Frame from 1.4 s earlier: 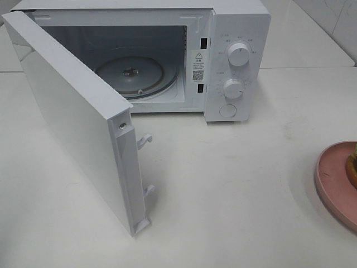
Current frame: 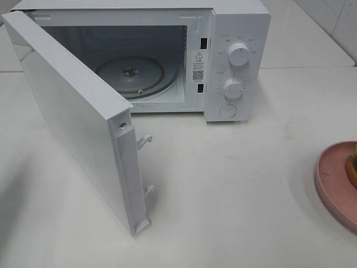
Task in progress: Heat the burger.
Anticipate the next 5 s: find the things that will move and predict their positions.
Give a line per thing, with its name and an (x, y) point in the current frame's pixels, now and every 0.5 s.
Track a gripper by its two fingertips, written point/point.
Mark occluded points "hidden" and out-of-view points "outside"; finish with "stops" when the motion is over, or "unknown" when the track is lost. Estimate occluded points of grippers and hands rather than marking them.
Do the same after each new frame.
white microwave door: (81, 116) (92, 107) (103, 99) (115, 86) (114, 78) (113, 71) (112, 67) stops
black robot gripper: outside outside outside (109, 92)/(107, 85) (142, 76)/(141, 69) (177, 63)/(176, 56) (200, 63)/(200, 56) (201, 74)/(202, 67) (195, 115)/(197, 108) (189, 157)/(193, 149) (166, 185)/(171, 177)

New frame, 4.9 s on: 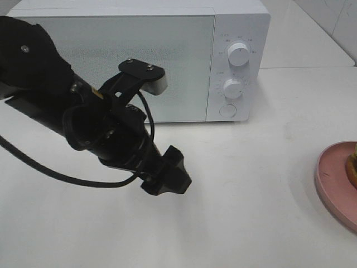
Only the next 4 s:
black robot gripper: (184, 190)/(189, 182) (92, 166)/(97, 157) outside outside outside outside outside outside outside

